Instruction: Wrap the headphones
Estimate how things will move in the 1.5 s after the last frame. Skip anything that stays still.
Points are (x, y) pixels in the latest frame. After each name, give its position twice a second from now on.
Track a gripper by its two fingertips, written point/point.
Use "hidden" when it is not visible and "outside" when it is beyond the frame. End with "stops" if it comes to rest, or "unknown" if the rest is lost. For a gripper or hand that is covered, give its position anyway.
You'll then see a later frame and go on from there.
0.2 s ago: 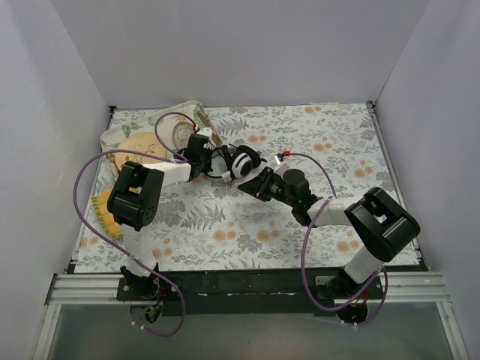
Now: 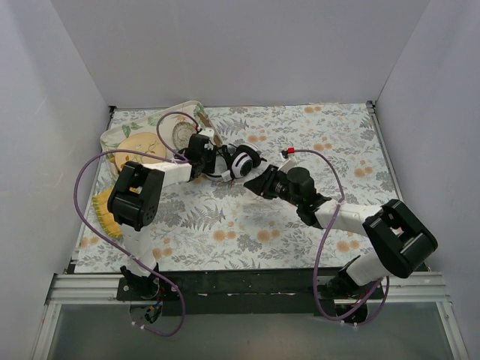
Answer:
robot's left gripper: (204, 165)/(212, 166) (186, 151)/(210, 155) (142, 141)/(174, 149) (135, 187)/(165, 193)
robot's right gripper: (245, 183)/(248, 184) (268, 168)/(277, 168) (305, 159)/(329, 162) (317, 170)/(343, 175)

